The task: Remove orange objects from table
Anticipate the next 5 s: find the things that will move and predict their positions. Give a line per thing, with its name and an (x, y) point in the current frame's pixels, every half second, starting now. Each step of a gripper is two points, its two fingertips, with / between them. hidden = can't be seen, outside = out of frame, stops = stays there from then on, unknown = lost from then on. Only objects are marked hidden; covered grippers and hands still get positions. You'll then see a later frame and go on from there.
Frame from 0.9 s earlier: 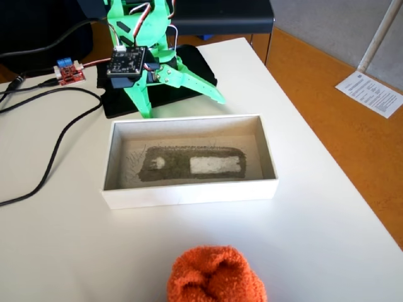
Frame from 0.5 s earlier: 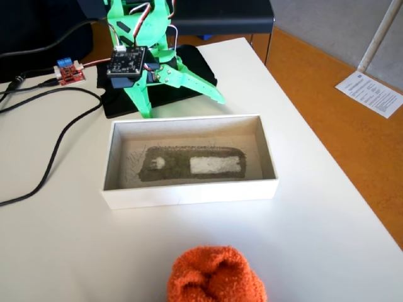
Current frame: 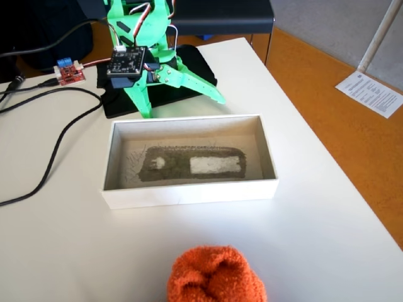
orange fuzzy sock: (216, 281) (216, 281) (216, 281) (216, 281) (216, 281) (216, 281) (228, 281) (191, 175) (153, 68) (149, 55) (166, 105)
green gripper: (149, 120)/(224, 103) (149, 120)/(224, 103) (149, 120)/(224, 103) (149, 110)/(228, 67) (90, 180)/(244, 117) (142, 301)/(269, 258) (196, 301)/(314, 255) (168, 179)/(248, 149) (140, 56)/(181, 42) (136, 38)/(163, 32) (148, 92)/(178, 86)

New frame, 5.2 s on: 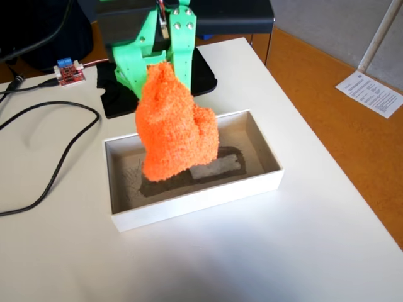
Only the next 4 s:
orange fuzzy sock: (173, 125) (221, 104) (269, 83) hidden hidden hidden hidden hidden hidden
green gripper: (153, 113)/(184, 107) (205, 103)/(230, 93) (257, 93)/(277, 79) (333, 0)/(386, 8) (248, 23)/(342, 26) (137, 116)/(225, 66) (152, 128)/(227, 88) (155, 128)/(229, 92) (157, 128)/(230, 95)

